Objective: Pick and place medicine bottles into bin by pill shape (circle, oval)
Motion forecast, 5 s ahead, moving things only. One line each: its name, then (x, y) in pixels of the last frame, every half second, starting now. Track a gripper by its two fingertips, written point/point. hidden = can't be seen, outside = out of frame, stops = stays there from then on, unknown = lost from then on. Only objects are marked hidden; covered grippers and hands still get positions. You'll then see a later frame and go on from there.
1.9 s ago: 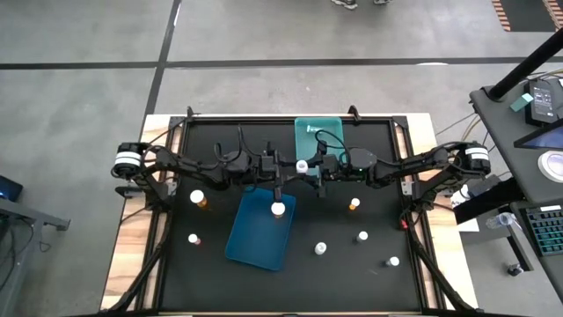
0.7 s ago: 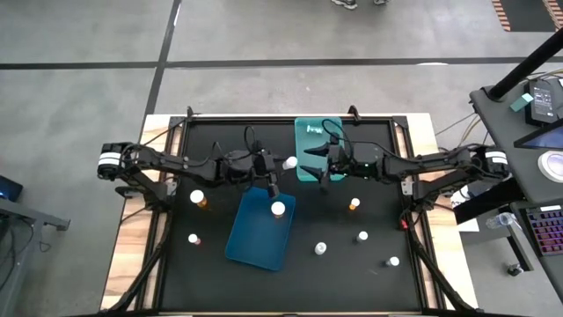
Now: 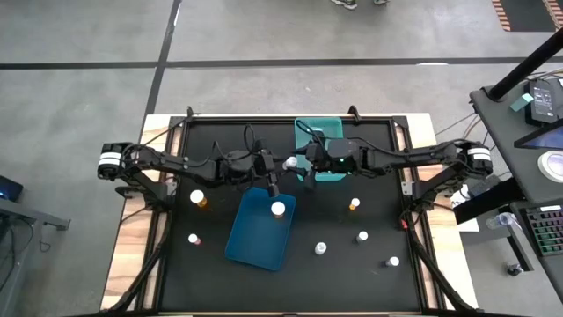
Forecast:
small white bottle: (289, 163) (289, 163) (305, 145) stops
large amber bottle with white cap: (200, 199) (200, 199) (200, 199) (200, 199) (200, 199) (200, 199) (200, 199) (200, 199) (200, 199) (209, 196) (219, 194)
left gripper: (289, 159)/(288, 171) (287, 157)/(286, 174) (284, 155)/(282, 177) (283, 154)/(281, 177) (282, 154)/(280, 177) (277, 157)/(274, 179) (253, 169)/(247, 191) (230, 181)/(220, 202) (211, 190)/(194, 206) (218, 188)/(203, 202) (225, 186)/(213, 198)
right gripper: (290, 152)/(287, 168) (290, 155)/(287, 165) (303, 140)/(301, 148) (306, 136)/(304, 144) (307, 136)/(303, 146) (309, 136)/(303, 148) (312, 140)/(306, 151) (314, 144)/(308, 155) stops

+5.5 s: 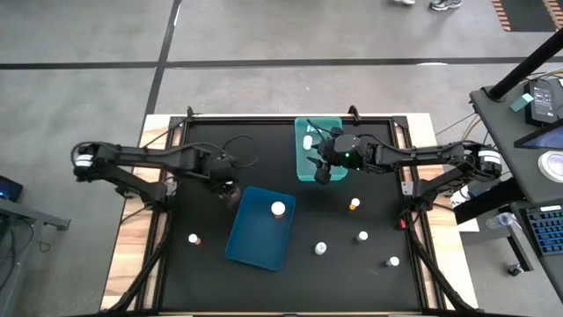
large amber bottle with white cap: (229, 191) hidden hidden hidden hidden hidden hidden hidden (258, 204) stops
left gripper: (232, 184)/(223, 195) (252, 188)/(243, 200) (262, 194)/(254, 206) (262, 198)/(254, 209) (261, 198)/(253, 210) (263, 195)/(251, 212) (263, 191)/(250, 211) (259, 187)/(253, 209) (253, 183)/(257, 205) (249, 174)/(253, 196) (245, 165)/(250, 187)
right gripper: (311, 146)/(307, 158) (311, 146)/(307, 158) (311, 146)/(307, 158) (311, 146)/(307, 158) (311, 146)/(307, 158) (311, 146)/(307, 158) (311, 146)/(308, 158) (312, 157)/(309, 169) (317, 173)/(315, 185) (334, 182)/(335, 196) (351, 191)/(355, 207)

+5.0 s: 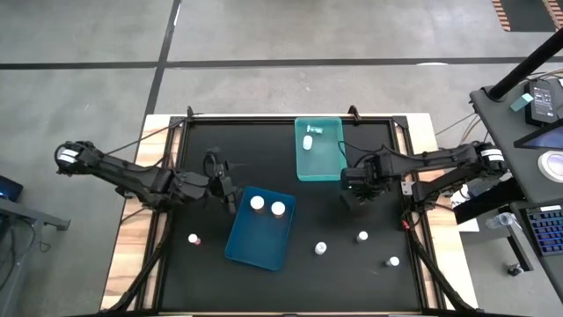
small orange bottle with white cap: hidden (354, 204) (354, 204) hidden hidden hidden hidden hidden (330, 137) stops
right gripper: (351, 191)/(355, 207) (351, 196)/(355, 210) (352, 199)/(355, 209) (351, 193)/(355, 202) (350, 175)/(353, 184) (345, 138)/(346, 147) (333, 126)/(330, 134) (333, 129)/(329, 136) (333, 131)/(327, 138) (335, 129)/(324, 137) (336, 127)/(321, 136)

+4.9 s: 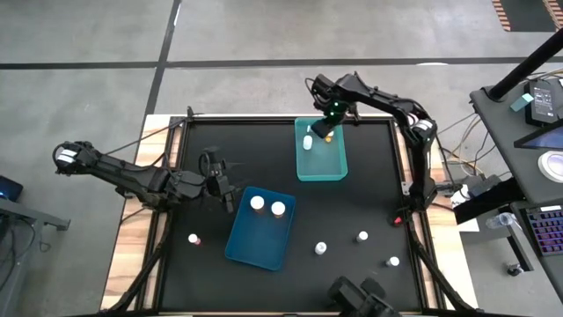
medium white bottle: (320, 248) (320, 248) (320, 248) (320, 248) (320, 248) (320, 248) (320, 248) (321, 248) (315, 243) (315, 227) (343, 216)
left gripper: (246, 163)/(250, 185) (242, 163)/(249, 183) (244, 168)/(250, 188) (254, 176)/(254, 196) (261, 179)/(262, 199) stops
right gripper: (336, 127)/(322, 136) (330, 133)/(320, 145) (323, 164)/(321, 179) (324, 204)/(327, 218) (326, 224)/(333, 240) (323, 232)/(331, 248) (318, 236)/(326, 253) (317, 241)/(324, 253) (316, 238)/(321, 249) (319, 219)/(324, 231) (350, 206)/(357, 220)

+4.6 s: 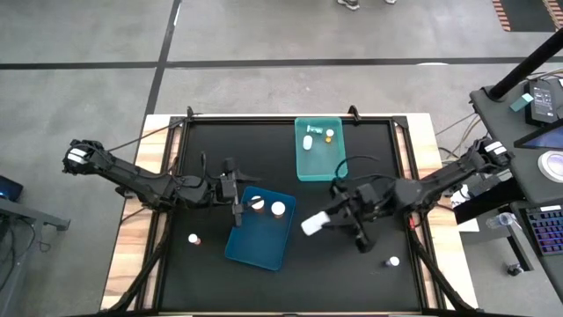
medium white bottle: (315, 223) (350, 215) (378, 203) (358, 189) (328, 177) (300, 184) (281, 204) (259, 225) hidden hidden hidden
left gripper: (262, 180)/(263, 199) (262, 180)/(263, 199) (262, 180)/(263, 199) (262, 180)/(263, 199) (262, 180)/(263, 199) (261, 180)/(263, 198) (250, 173)/(251, 195) stops
right gripper: (320, 214)/(325, 226) (358, 203)/(365, 218) (386, 189)/(394, 205) (369, 179)/(373, 196) (336, 168)/(336, 185) (306, 175)/(303, 190) (286, 198)/(283, 210) (262, 219)/(259, 232) (257, 221)/(255, 233) stops

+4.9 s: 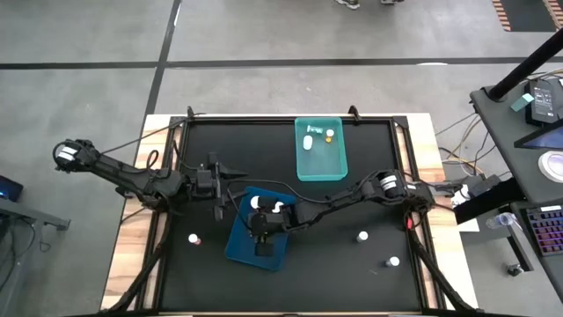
small pink bottle with white cap: (194, 240) (194, 240) (194, 240) (194, 240) (194, 240) hidden hidden hidden hidden hidden (278, 185)
left gripper: (248, 174)/(246, 194) (248, 174)/(247, 194) (250, 185)/(249, 203) (245, 203)/(238, 220) (225, 226)/(208, 241) (206, 234)/(189, 247) (201, 235)/(189, 245) (199, 236)/(191, 243) (201, 236)/(194, 243) (234, 211)/(232, 219) (273, 181)/(276, 190)
right gripper: (254, 220)/(252, 237) (260, 213)/(258, 233) (284, 196)/(281, 216) (303, 185)/(302, 205) (312, 185)/(314, 204) (314, 186)/(317, 206) (314, 187)/(317, 206) (314, 187)/(317, 206) (314, 187)/(317, 206) (318, 186)/(321, 205) (325, 185)/(328, 203)

